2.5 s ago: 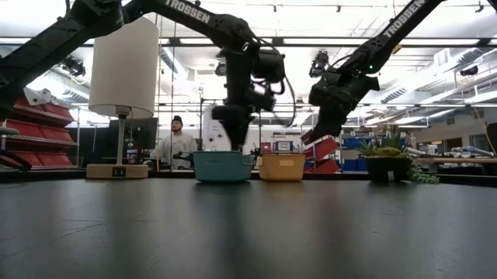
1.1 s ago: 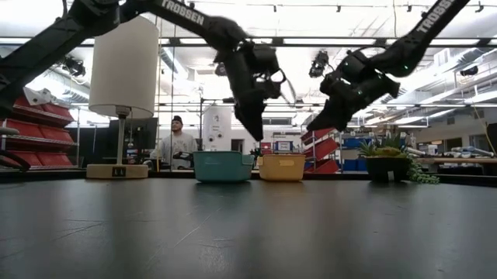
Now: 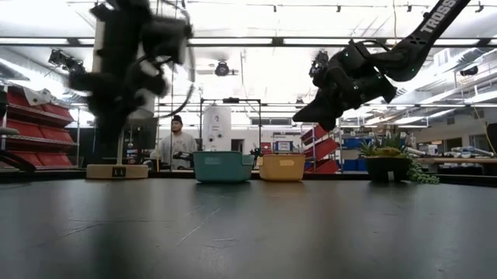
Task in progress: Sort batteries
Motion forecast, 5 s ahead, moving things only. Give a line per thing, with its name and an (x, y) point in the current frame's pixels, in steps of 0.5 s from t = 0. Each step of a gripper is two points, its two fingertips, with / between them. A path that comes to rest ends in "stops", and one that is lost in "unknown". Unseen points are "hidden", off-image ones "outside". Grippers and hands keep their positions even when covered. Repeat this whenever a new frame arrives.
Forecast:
left gripper: (101, 162)/(109, 159) (45, 174)/(52, 168) (0, 185)/(13, 177) (9, 185)/(15, 182) (0, 185)/(0, 181) stops
right gripper: (294, 120)/(292, 118) (288, 123)/(287, 120) (283, 124)/(282, 121) (280, 118)/(279, 114) (278, 111)/(276, 106) (276, 105)/(275, 101) (275, 100)/(273, 95) (274, 97)/(273, 92) (274, 95)/(273, 90) stops

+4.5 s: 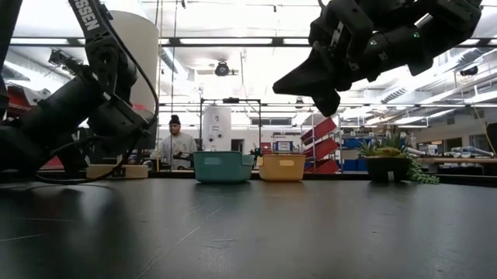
small dark battery: hidden hidden hidden hidden hidden (36, 161) (188, 122) (271, 121) hidden hidden hidden
left gripper: (0, 187)/(0, 183) (0, 187)/(0, 184) (0, 187)/(0, 184) (0, 186)/(0, 183) (0, 183)/(0, 181) (41, 163)/(46, 160) (187, 121)/(190, 119) (272, 115)/(273, 113) (268, 114)/(270, 112) (264, 113)/(266, 111) (233, 102)/(236, 100)
right gripper: (274, 92)/(273, 87) (274, 91)/(273, 86) (274, 89)/(273, 83) (274, 87)/(273, 81) (274, 87)/(273, 81) (275, 88)/(273, 83) (280, 106)/(279, 102) (294, 134)/(292, 129) (294, 136)/(291, 132) stops

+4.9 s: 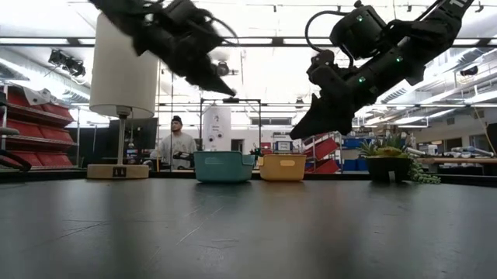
teal plastic bin: (223, 167) (227, 167) (232, 167) (236, 167) stops
left gripper: (234, 96)/(236, 94) (231, 126)/(233, 123) (228, 156)/(231, 153) (234, 166)/(237, 162) (245, 161)/(248, 158) (231, 125)/(233, 122) (210, 81)/(212, 78) (195, 42)/(196, 39) (187, 32)/(188, 29) (173, 50)/(175, 47) (157, 64)/(158, 61)
right gripper: (292, 139)/(290, 135) (288, 132)/(286, 128) (284, 126)/(282, 121) (289, 130)/(287, 117) (302, 143)/(298, 114) (304, 148)/(299, 112) (304, 152)/(298, 111) (308, 117)/(303, 89) (334, 36)/(332, 33) (366, 3)/(365, 1) (379, 9)/(379, 5)

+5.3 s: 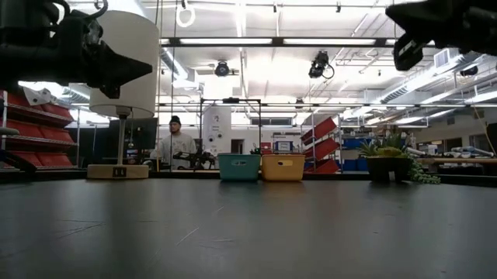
left gripper: (151, 71)/(152, 67) (145, 74)/(145, 71) (136, 76)/(137, 73) (134, 78)/(135, 74) (134, 78)/(135, 74) (135, 73)/(135, 69) (135, 68)/(136, 65) stops
right gripper: (386, 13)/(385, 9) (394, 21)/(393, 17) (400, 30)/(399, 26) (399, 41)/(399, 37) (397, 50)/(396, 47) stops

